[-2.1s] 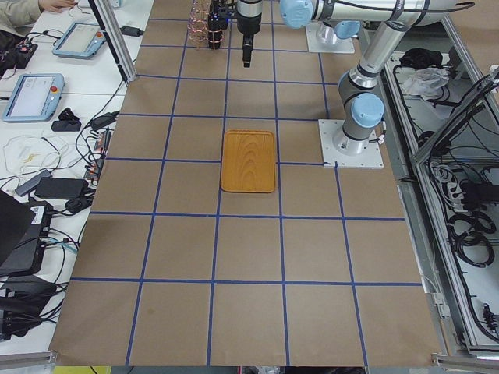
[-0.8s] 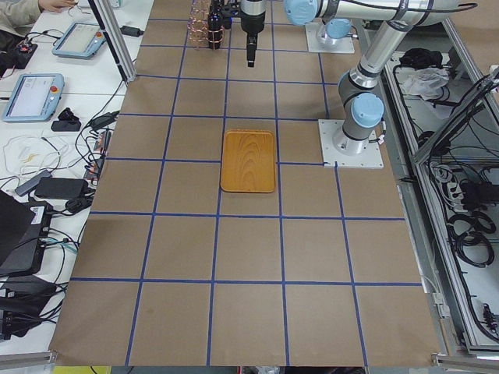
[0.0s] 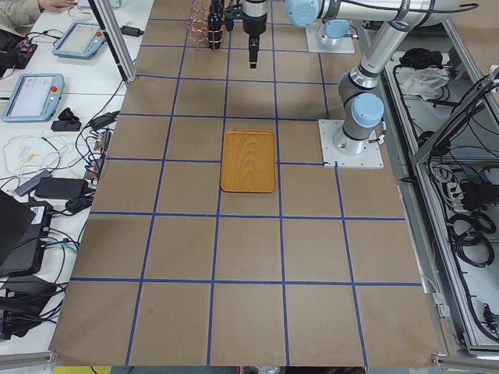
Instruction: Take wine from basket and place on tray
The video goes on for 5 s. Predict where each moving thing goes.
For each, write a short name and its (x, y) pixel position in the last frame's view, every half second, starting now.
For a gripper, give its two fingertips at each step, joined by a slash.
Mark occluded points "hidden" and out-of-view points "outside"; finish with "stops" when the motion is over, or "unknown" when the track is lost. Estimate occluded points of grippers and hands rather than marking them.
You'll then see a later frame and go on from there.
dark wine bottle: (217, 20) (217, 20) (217, 18) (217, 9) (218, 4) (229, 33) (240, 61) (242, 82) (243, 87) (245, 91) (246, 93)
robot's left gripper: (253, 68)/(254, 52) (253, 69)/(254, 53) (254, 69)/(254, 53) (254, 70)/(254, 54) (253, 70)/(255, 55) (253, 72)/(254, 56) (251, 78)/(251, 61) (250, 81)/(251, 65) stops
robot's right gripper: outside outside outside outside outside (245, 4)/outside (242, 40)/(245, 35) (245, 61)/(249, 57) (250, 69)/(254, 65) (247, 69)/(255, 62) (235, 41)/(246, 30)

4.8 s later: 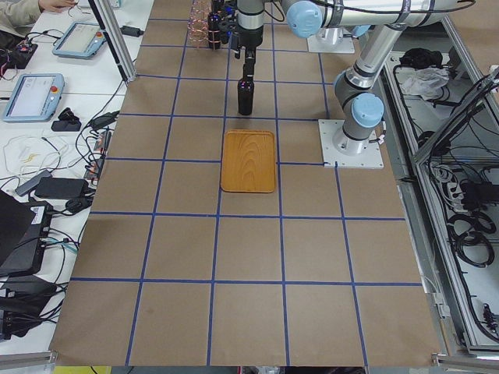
dark wine bottle: (246, 93) (246, 93) (246, 93) (246, 93) (246, 93) (246, 93) (245, 94) (239, 97) (234, 99) (238, 116) (244, 135)
robot's left gripper: (250, 81)/(251, 65) (249, 81)/(249, 65) (248, 67)/(250, 52) (246, 69)/(251, 55) (244, 77)/(249, 63) (246, 80)/(250, 70) (247, 79)/(249, 73) (244, 77)/(246, 72) (236, 81)/(238, 76) (235, 101)/(238, 96) (244, 121)/(247, 115)
robot's right gripper: (241, 59)/(251, 50) (234, 19)/(242, 8) outside outside outside stops

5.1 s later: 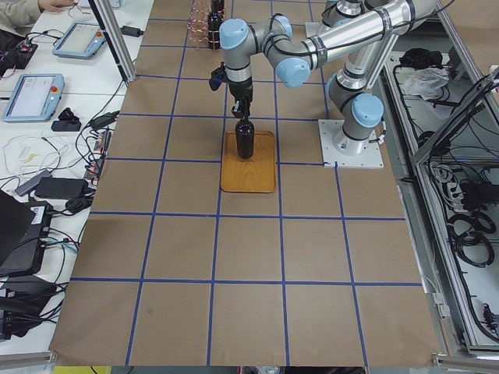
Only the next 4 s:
robot's left gripper: (244, 122)/(247, 116) (246, 130)/(249, 124) (246, 131)/(249, 124) (246, 131)/(250, 121) (247, 118)/(251, 100) (250, 90)/(252, 73) (251, 79)/(253, 62) (251, 71)/(252, 56) (249, 68)/(251, 53)

